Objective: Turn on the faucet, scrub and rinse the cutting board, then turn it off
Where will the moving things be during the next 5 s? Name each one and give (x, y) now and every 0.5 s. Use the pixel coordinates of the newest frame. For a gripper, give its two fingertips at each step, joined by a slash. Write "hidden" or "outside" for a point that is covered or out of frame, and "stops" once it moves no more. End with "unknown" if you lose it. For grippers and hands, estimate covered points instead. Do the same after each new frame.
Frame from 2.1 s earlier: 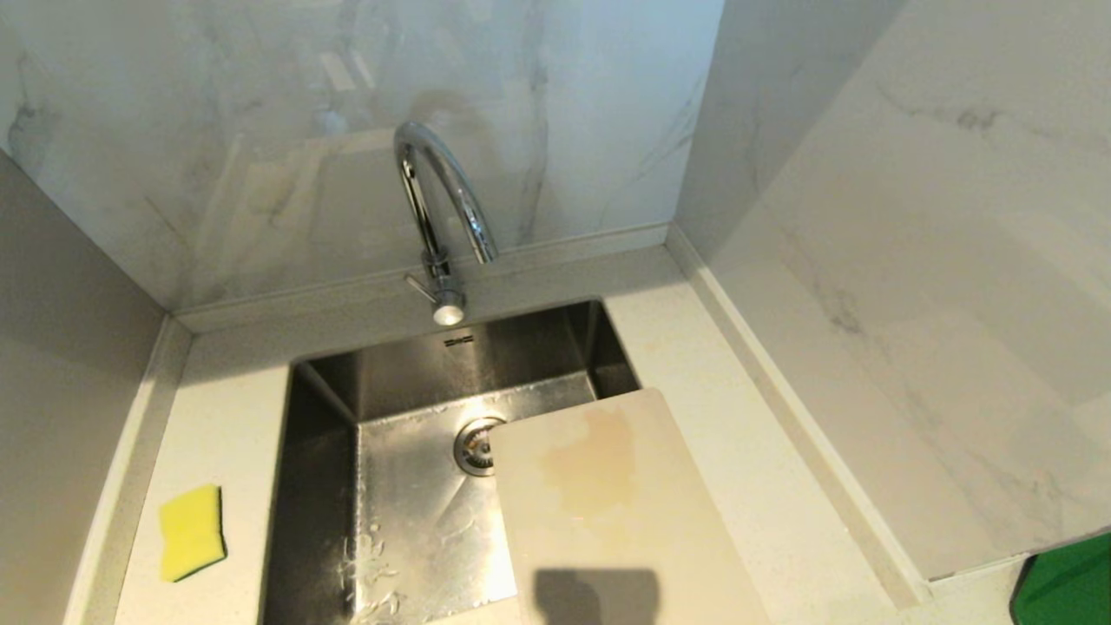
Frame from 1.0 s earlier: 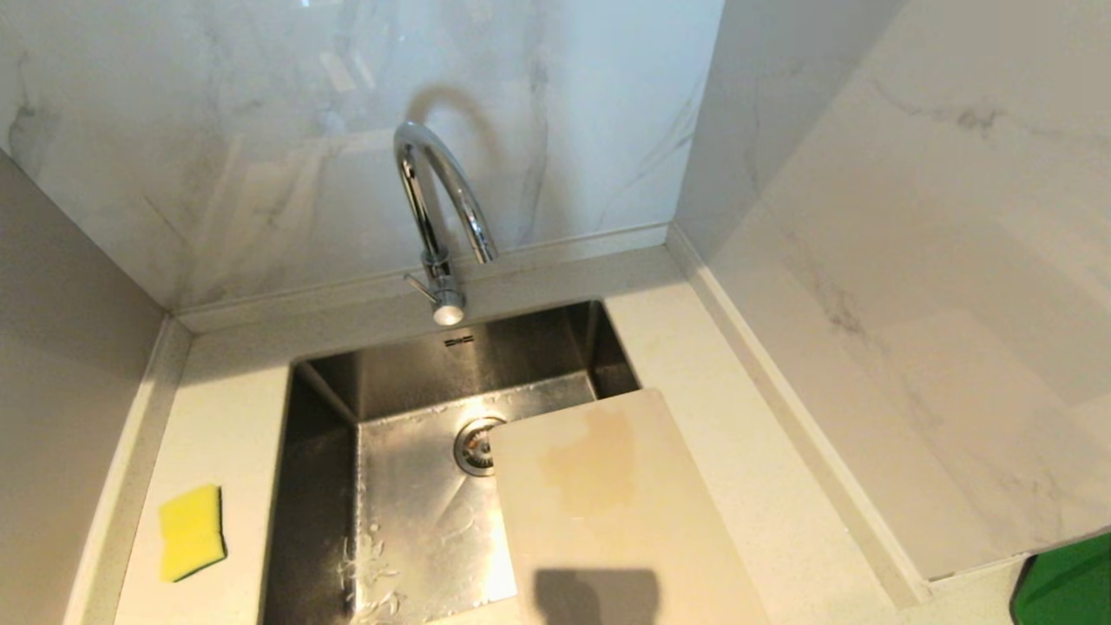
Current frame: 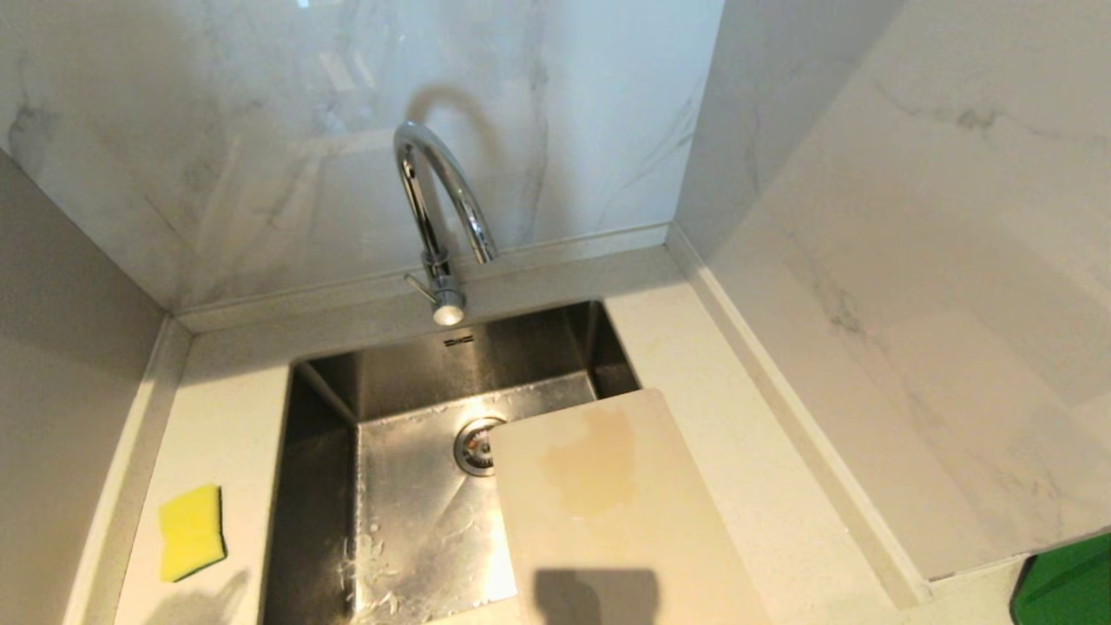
robot's left gripper: outside (55, 399)/(57, 400) (208, 346)/(209, 347) (311, 304)/(312, 303) (369, 296)/(370, 295) (386, 286)/(386, 286) (396, 279)/(397, 279) (399, 270)/(400, 270) (404, 268)/(405, 267) (415, 268)/(416, 268) (416, 270)/(417, 270)

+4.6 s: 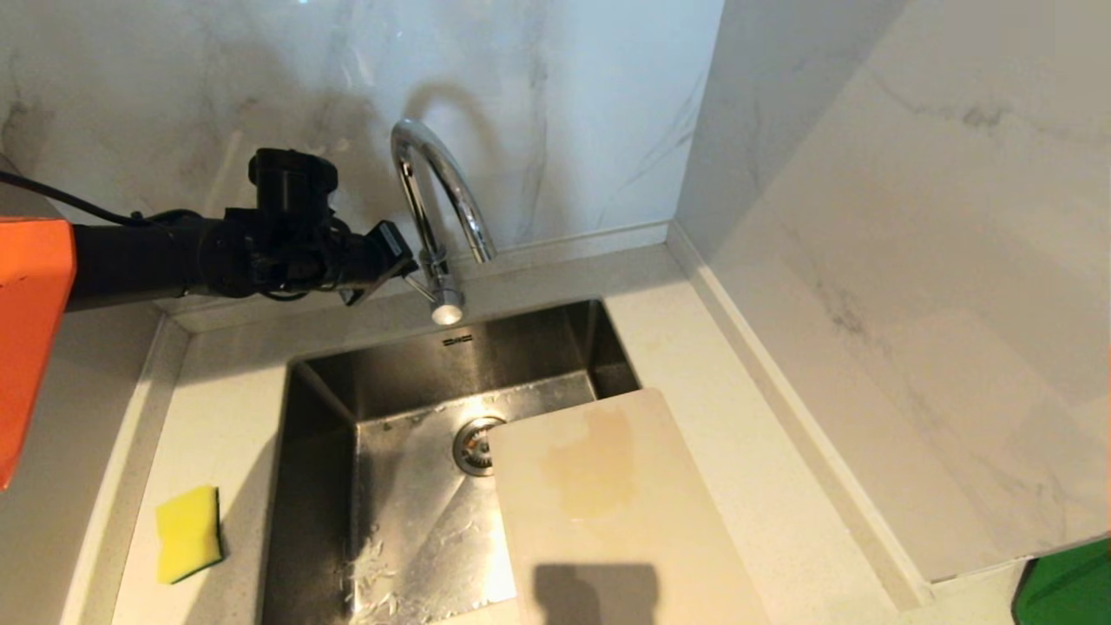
robot's left gripper: (416, 269)/(417, 268) (416, 271)/(416, 270) (416, 284)/(416, 283) (421, 292)/(422, 292) (417, 284)/(418, 283) (394, 264)/(395, 263) (320, 334)/(321, 333) (226, 414)/(227, 414) (169, 489)/(171, 489) (126, 551)/(128, 551) (126, 573)/(147, 568)

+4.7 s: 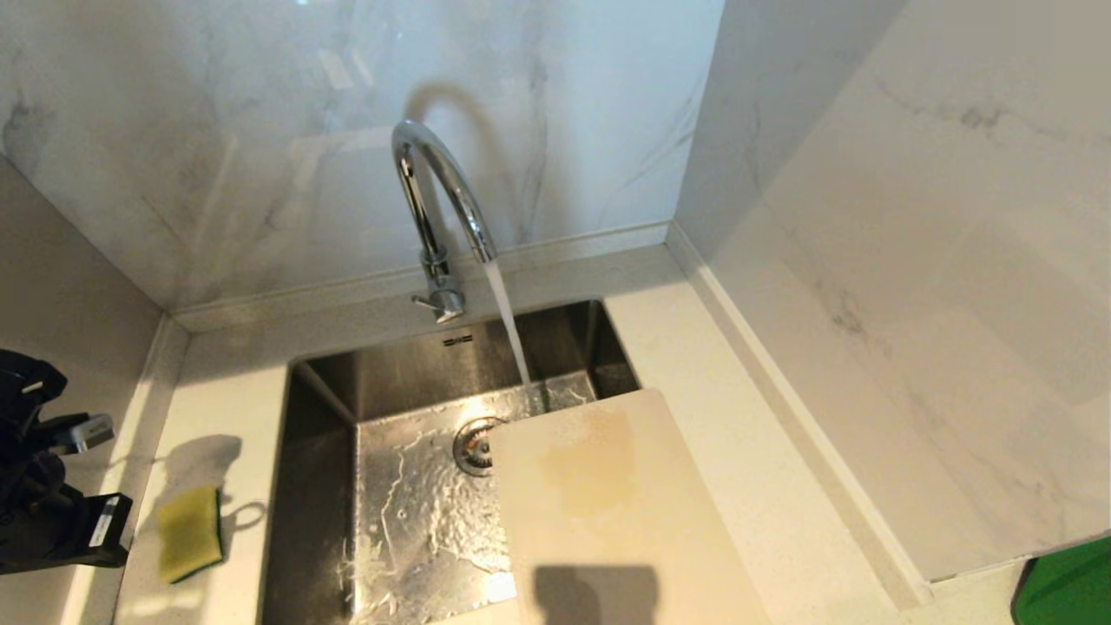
yellow and green sponge: (193, 533) (193, 533) (193, 533) (193, 533) (193, 533) (193, 533) (193, 533) (196, 531) (198, 527) (193, 501) (186, 458)
robot's left gripper: (123, 566)/(125, 566) (120, 577)/(163, 567) (117, 572)/(196, 548) (129, 571)/(217, 541) (142, 561)/(231, 529) (153, 546)/(240, 514) (163, 542)/(247, 510) (178, 540)/(237, 518) (207, 529)/(210, 528) (207, 503)/(209, 502) (200, 459)/(203, 458)

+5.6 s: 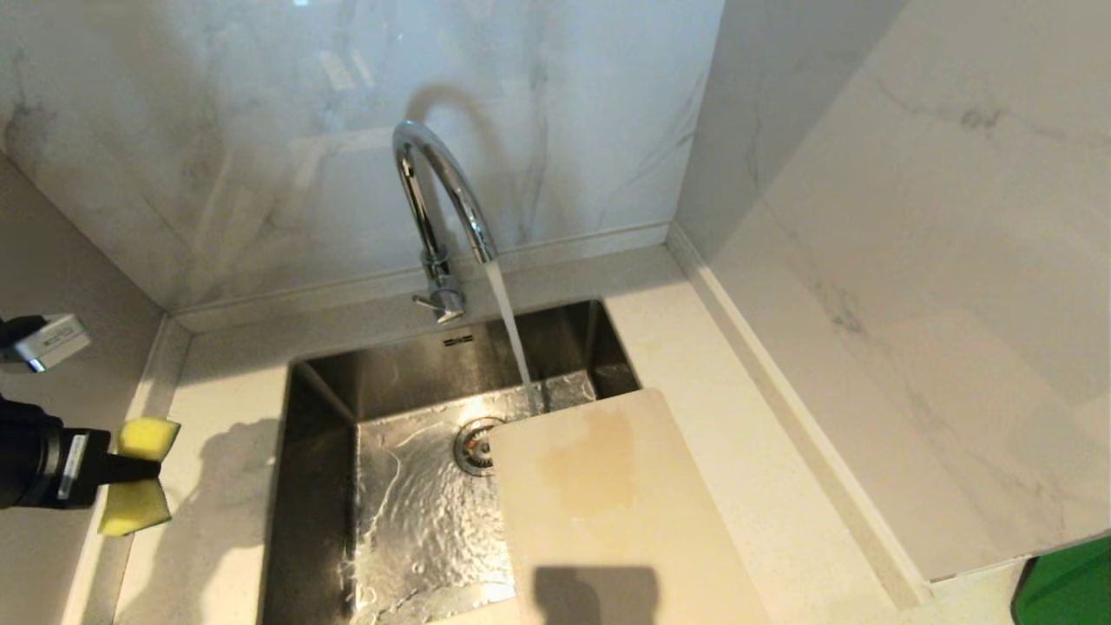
chrome faucet handle: (444, 307) (444, 307) (444, 307) (444, 307) (444, 307) (444, 307) (444, 307) (444, 307) (444, 307) (448, 294) (457, 261)
yellow and green sponge: (139, 476) (88, 530) (37, 585) hidden hidden hidden hidden hidden hidden hidden hidden
stained beige cutting board: (623, 547) (623, 547) (623, 547) (623, 547) (623, 547) (623, 547) (623, 547) (623, 547) (623, 547) (624, 533) (627, 486)
robot's left gripper: (159, 474)/(162, 474) (82, 547)/(86, 547) outside outside outside outside outside stops

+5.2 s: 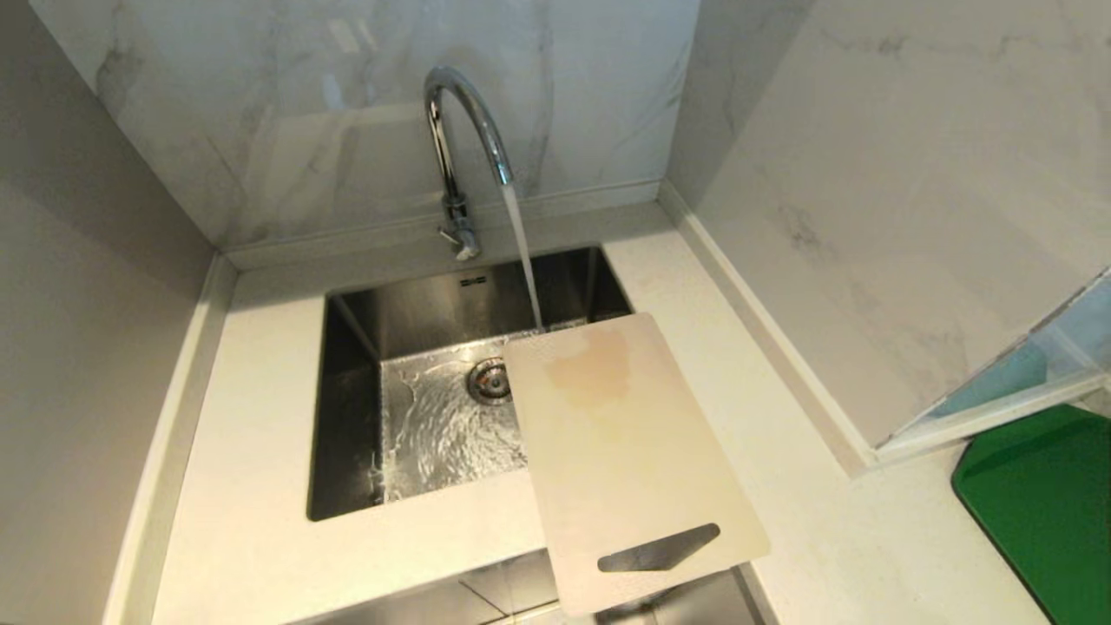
chrome faucet handle: (462, 245) (464, 235) (467, 225) stops
stained beige cutting board: (628, 462) (627, 444) (626, 427) (625, 415) stops
robot's right gripper: outside outside outside outside outside (972, 570)/(974, 572) (835, 509)/(837, 512) (764, 527)/(765, 530) (723, 485)/(749, 535) (684, 488)/(726, 562) (671, 486)/(717, 566)

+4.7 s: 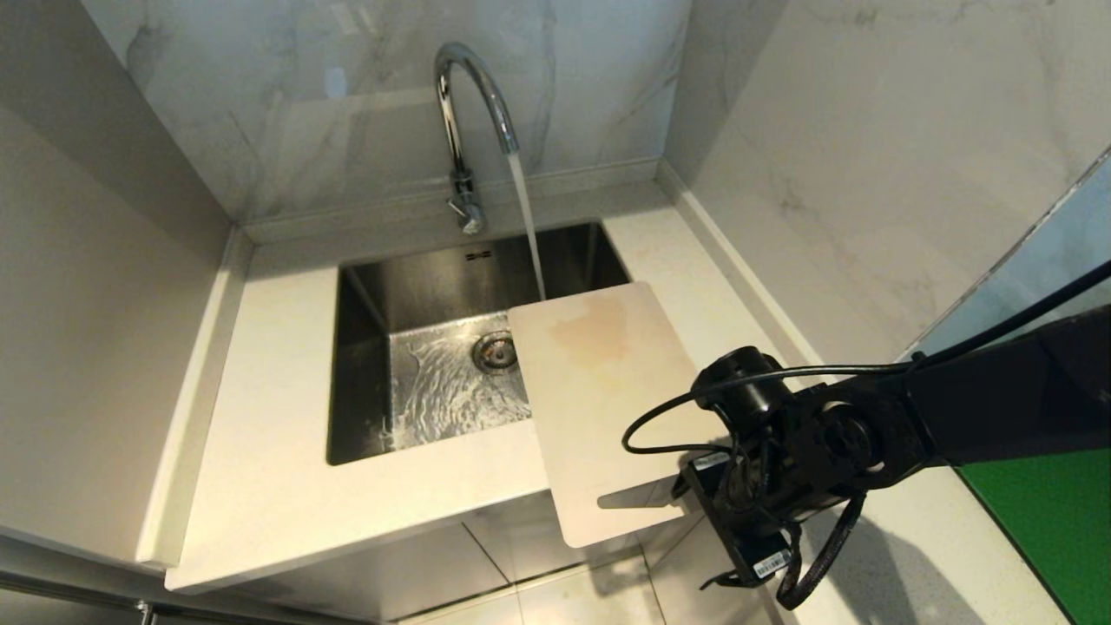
robot's right gripper: (678, 491)/(723, 569) (665, 480)/(712, 560) (662, 480)/(710, 562) (661, 478)/(707, 558) (657, 475)/(702, 554) (659, 481)/(706, 561) (661, 492)/(709, 571) (660, 508)/(709, 585) (660, 511)/(708, 586) (667, 522)/(699, 571) (674, 530)/(683, 543)

